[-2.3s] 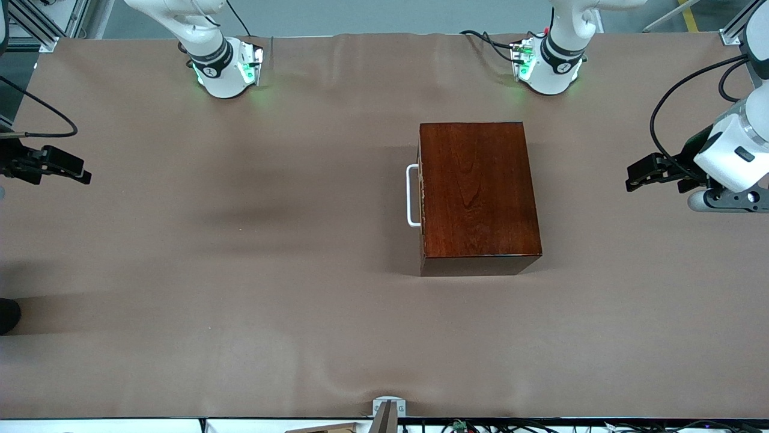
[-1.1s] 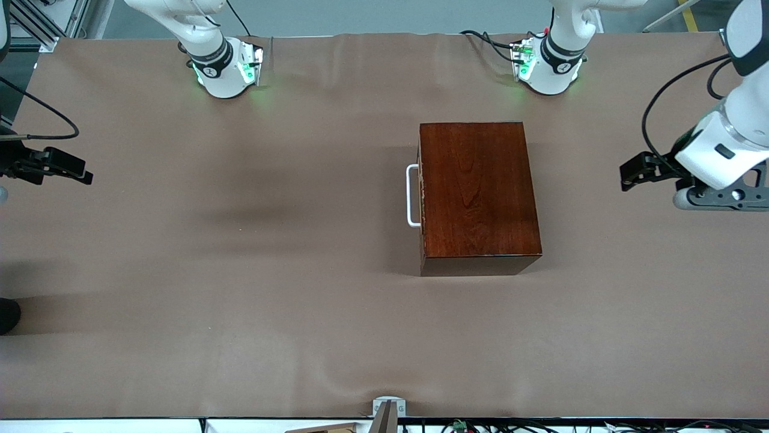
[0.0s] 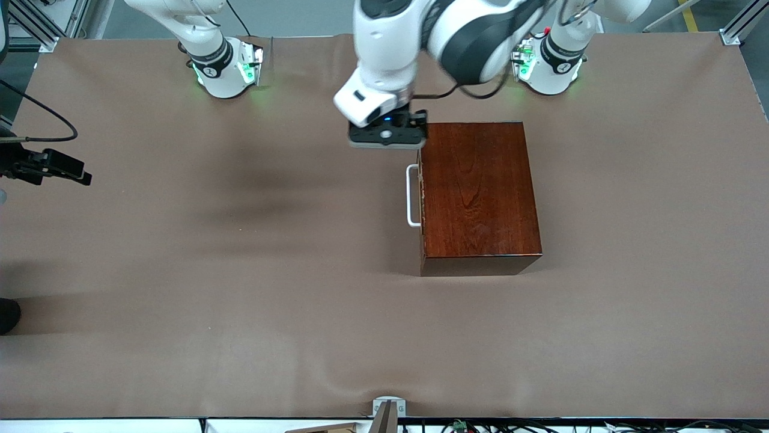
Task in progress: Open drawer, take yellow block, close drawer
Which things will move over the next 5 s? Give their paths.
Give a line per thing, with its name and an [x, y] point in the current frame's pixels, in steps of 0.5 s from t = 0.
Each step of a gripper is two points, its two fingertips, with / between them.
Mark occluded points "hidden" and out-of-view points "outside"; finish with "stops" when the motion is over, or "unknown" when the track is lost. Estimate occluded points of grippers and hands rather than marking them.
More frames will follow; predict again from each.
wooden drawer with white handle: [470, 196] [470, 196] [470, 196] [470, 196] [470, 196] [467, 196] [462, 196] [455, 197] [446, 197] [433, 197] [419, 197]
yellow block: hidden hidden hidden hidden hidden hidden hidden [424, 200] [419, 200] [406, 201] [390, 201]
robot's left gripper: [368, 145]/[410, 146] [370, 174]/[407, 175] [375, 183]/[407, 184] [380, 187]/[412, 188] [382, 190]/[413, 190] [375, 193]/[407, 193] [368, 195]/[400, 195] [360, 195]/[393, 196] [356, 196]/[389, 197] [334, 193]/[367, 197] [318, 191]/[351, 197]

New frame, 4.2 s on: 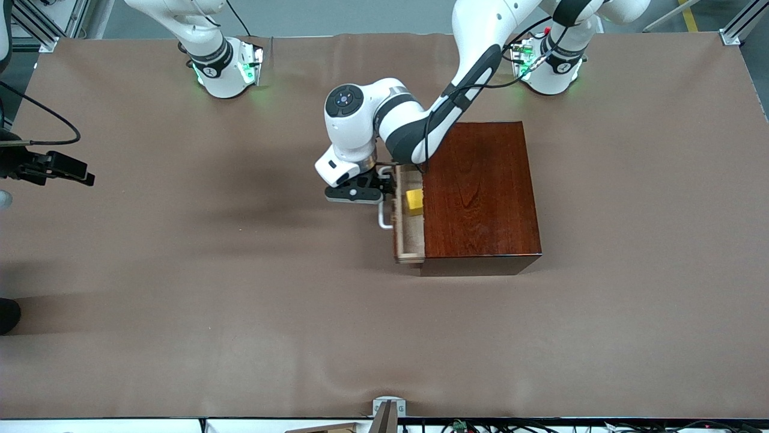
wooden drawer with white handle: [442, 197] [428, 197] [413, 197] stops
yellow block: [416, 201] [400, 201] [384, 201] [376, 201] stops
robot's left gripper: [349, 195]/[382, 197] [331, 193]/[364, 197] [313, 190]/[347, 196] [314, 190]/[347, 196] [318, 194]/[353, 198] [349, 185]/[392, 184] [499, 180]/[548, 175] [586, 180]/[634, 177] [615, 193]/[663, 193] stops
robot's right gripper: [47, 181]/[91, 181] [47, 181]/[92, 181] [49, 181]/[94, 181] [77, 186]/[124, 182] [111, 200]/[154, 194] [123, 208]/[165, 202] [163, 195]/[204, 202] [217, 177]/[254, 197] [282, 166]/[304, 198] [333, 161]/[344, 196] [366, 157]/[371, 194]

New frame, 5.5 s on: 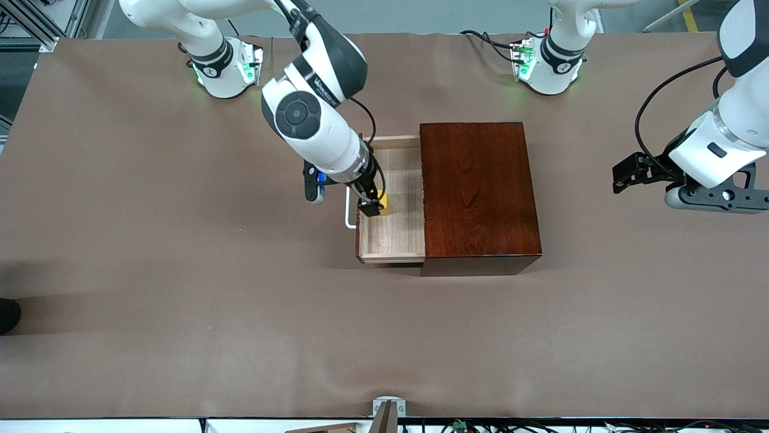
yellow block: [377, 202] [377, 202] [377, 202] [377, 202] [377, 202] [377, 202] [378, 200] [374, 194] [362, 185] [299, 204] [234, 233]
robot's left gripper: [617, 190]/[666, 194] [617, 190]/[666, 194] [616, 190]/[666, 194] [616, 190]/[665, 194] [615, 189]/[664, 194] [615, 189]/[664, 194] [615, 189]/[664, 194] [615, 189]/[664, 194] [612, 189]/[661, 193] [583, 182]/[632, 190] [483, 139]/[527, 161]
robot's right gripper: [376, 170]/[380, 206] [381, 168]/[389, 201] [377, 174]/[384, 206] [378, 174]/[385, 205] [378, 172]/[385, 204] [377, 174]/[383, 206] [378, 181]/[383, 208] [379, 189]/[382, 208] [367, 174]/[374, 193] [292, 197]/[306, 214] [215, 232]/[232, 243]

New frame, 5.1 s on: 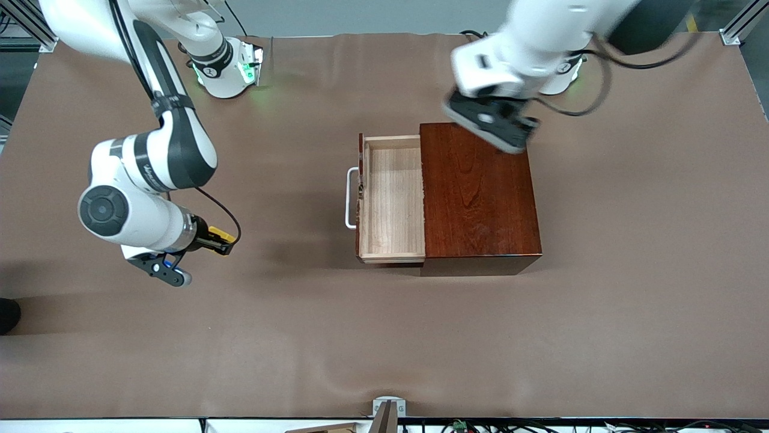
wooden drawer with white handle: [407, 198] [407, 198] [407, 198] [408, 198] [427, 198] [446, 197] [465, 196] stops
yellow block: [220, 239] [207, 251] [198, 255] [185, 260] stops
robot's left gripper: [458, 126]/[499, 151] [365, 132]/[382, 167] [342, 170]/[345, 202] [348, 184]/[348, 216] [360, 188]/[359, 219] [394, 185]/[394, 217] [410, 184]/[410, 216] [415, 185]/[417, 217] [390, 175]/[411, 203] [490, 158]/[538, 174] [599, 169]/[653, 181]
robot's right gripper: [209, 236]/[227, 245] [195, 248]/[214, 253] [185, 253]/[204, 254] [173, 258]/[192, 259] [169, 258]/[197, 259] [153, 256]/[187, 255] [116, 219]/[157, 216] [78, 167]/[127, 161] [61, 162]/[109, 160] [56, 166]/[104, 165] [52, 164]/[100, 166]

